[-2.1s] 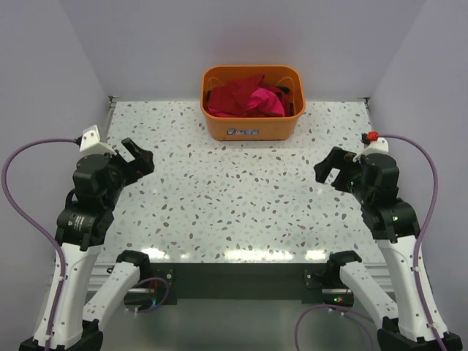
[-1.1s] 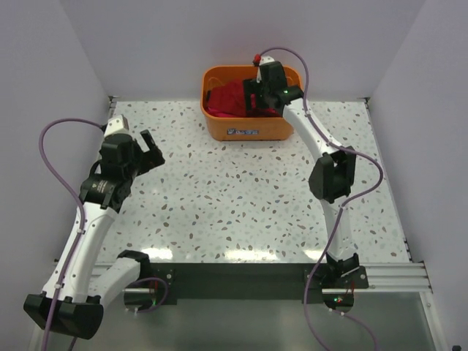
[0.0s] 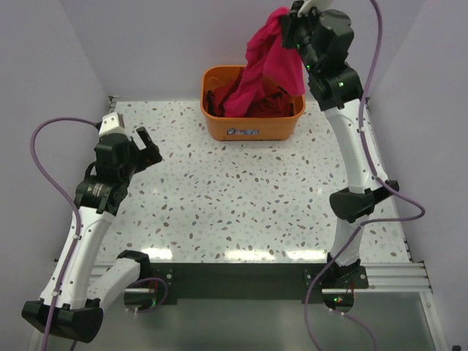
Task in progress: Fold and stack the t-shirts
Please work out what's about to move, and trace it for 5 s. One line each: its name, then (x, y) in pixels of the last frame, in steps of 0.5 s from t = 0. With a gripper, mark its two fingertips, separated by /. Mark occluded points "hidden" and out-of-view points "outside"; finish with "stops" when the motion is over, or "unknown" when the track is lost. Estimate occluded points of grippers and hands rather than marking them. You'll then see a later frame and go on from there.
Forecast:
pink t-shirt: (268, 66) (279, 95) (251, 181) (247, 207) (247, 207) (247, 207) (247, 207) (248, 202) (248, 190) (248, 164) (255, 188)
robot's left gripper: (130, 158)/(157, 147) (131, 155)/(157, 145) (127, 161)/(154, 151) (168, 199)/(192, 193) (205, 261)/(228, 264) (203, 245)/(222, 242) (207, 243)/(208, 243) (205, 231)/(205, 231) (197, 184)/(197, 184) (148, 145)/(148, 145) (148, 155)/(148, 155)
robot's right gripper: (283, 17)/(283, 17) (288, 11)/(288, 11) (276, 133)/(276, 133) (303, 186)/(330, 191) (295, 199)/(321, 203) (251, 176)/(274, 171) (235, 170)/(256, 164) (240, 173)/(247, 171) (270, 137)/(270, 137) (366, 113)/(366, 113) (380, 125)/(380, 125)

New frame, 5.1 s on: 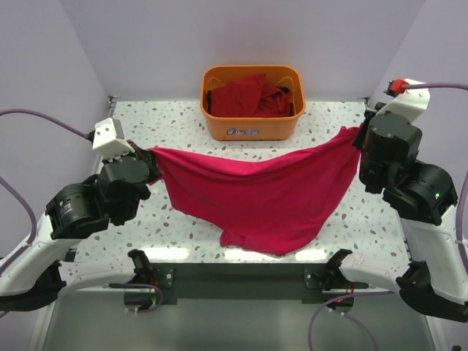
pink t-shirt: (257, 195) (264, 158) (270, 174) (266, 194) (254, 198) (254, 198) (253, 189) (252, 183) (252, 183) (253, 181) (246, 165)
robot's left gripper: (152, 151)/(152, 150) (123, 123)/(123, 123) (172, 128)/(172, 128) (164, 172)/(189, 165) (151, 198)/(176, 188) (155, 215)/(178, 204) (160, 217)/(181, 206) (168, 209)/(179, 204) (171, 206)/(171, 206) (166, 208)/(166, 208) (151, 147)/(151, 147)
robot's right gripper: (374, 118)/(374, 118) outside (457, 86)/(457, 86) (314, 114)/(330, 114) (289, 179)/(317, 179) (279, 220)/(305, 222) (285, 177)/(308, 185) (290, 172)/(314, 179) (278, 227)/(303, 228) (285, 233)/(286, 233) (324, 160)/(324, 160)

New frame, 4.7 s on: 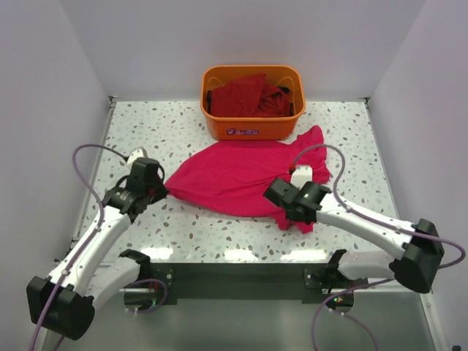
pink t-shirt: (254, 179) (240, 159) (238, 180) (253, 225) (256, 233) (256, 233) (255, 231) (254, 230) (254, 230) (254, 229) (252, 210)
robot's left gripper: (164, 190)/(164, 190) (118, 111)/(118, 111) (55, 102)/(55, 102) (152, 162)/(169, 155) (156, 171)/(179, 161) (189, 193)/(211, 188) (186, 193)/(208, 187) (179, 199)/(201, 193) (182, 185)/(205, 179) (191, 179)/(213, 175) (183, 166)/(204, 160)
robot's right gripper: (298, 212)/(298, 212) (357, 124)/(357, 124) (396, 112)/(396, 112) (312, 149)/(321, 149) (296, 173)/(323, 176) (292, 187)/(316, 194) (295, 168)/(316, 177) (302, 137)/(324, 143) (313, 188)/(336, 196) (305, 173)/(327, 179) (296, 153)/(318, 156)

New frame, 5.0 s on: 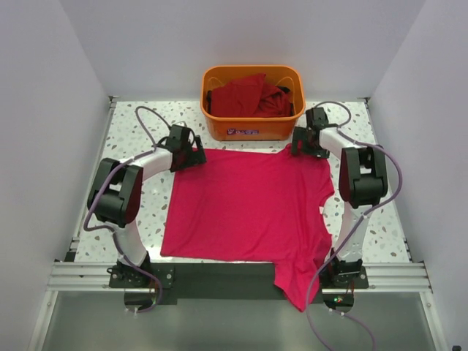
pink t-shirt: (252, 211) (251, 203) (251, 203) (251, 203) (251, 203) (251, 203) (251, 203) (251, 203) (251, 199) stops
robot's left gripper: (183, 167)/(204, 161) (182, 163)/(203, 157) (166, 172)/(189, 163) (163, 241)/(187, 232) (164, 252)/(187, 243) (166, 246)/(180, 240) (171, 243)/(175, 242) (177, 241)/(177, 241) (170, 247)/(193, 234) (178, 252)/(190, 243) (184, 245)/(184, 245)
robot's right gripper: (296, 154)/(318, 157) (294, 148)/(315, 148) (307, 151)/(332, 155) (268, 241)/(293, 231) (273, 271)/(295, 257) (284, 289)/(303, 273) (293, 286)/(304, 277) (303, 276)/(303, 276) (299, 253)/(299, 253) (297, 250)/(297, 250) (302, 242)/(302, 242)

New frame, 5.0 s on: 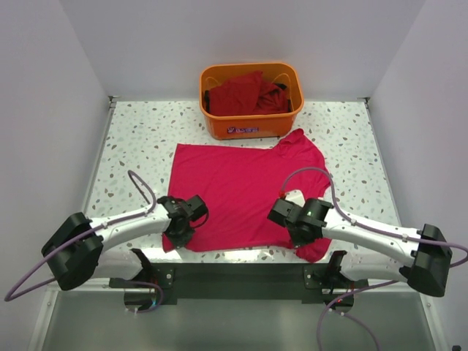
pink t-shirt: (249, 197) (249, 188) (248, 184) stops
robot's left gripper: (183, 244)/(183, 244) (188, 213)/(188, 213) (187, 192)/(191, 190) (171, 180)/(194, 171) (177, 195)/(200, 185) (179, 191)/(200, 181) (166, 162)/(185, 149) (185, 187)/(207, 177) (186, 191)/(208, 181) (177, 171)/(197, 160) (179, 193)/(201, 183)
robot's right gripper: (302, 241)/(302, 241) (300, 211)/(300, 211) (300, 185)/(300, 185) (291, 172)/(313, 164) (283, 204)/(308, 203) (294, 200)/(318, 202) (293, 197)/(317, 198) (293, 200)/(317, 200) (294, 200)/(318, 200) (296, 197)/(320, 197) (292, 200)/(316, 206)

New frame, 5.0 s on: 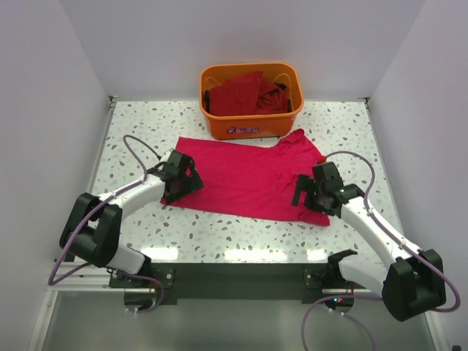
pink t-shirt: (249, 180) (248, 182) (247, 190) (245, 204) (245, 205) (245, 205) (245, 205) (245, 205) (245, 204) (244, 207) (243, 213)
robot's left gripper: (178, 197)/(200, 187) (176, 200)/(196, 188) (170, 214)/(190, 200) (163, 231)/(183, 215) (155, 173)/(176, 159) (159, 171)/(176, 162) (165, 168)/(172, 164) (168, 166)/(170, 165) (170, 170)/(171, 169) (166, 176)/(167, 176) (162, 180)/(164, 179)
robot's right gripper: (293, 203)/(316, 209) (301, 202)/(320, 217) (307, 213)/(325, 230) (310, 218)/(329, 236) (307, 165)/(328, 179) (289, 141)/(307, 148) (287, 145)/(301, 150) (292, 152)/(294, 153) (298, 147)/(298, 147) (310, 171)/(310, 171) (315, 195)/(315, 195)

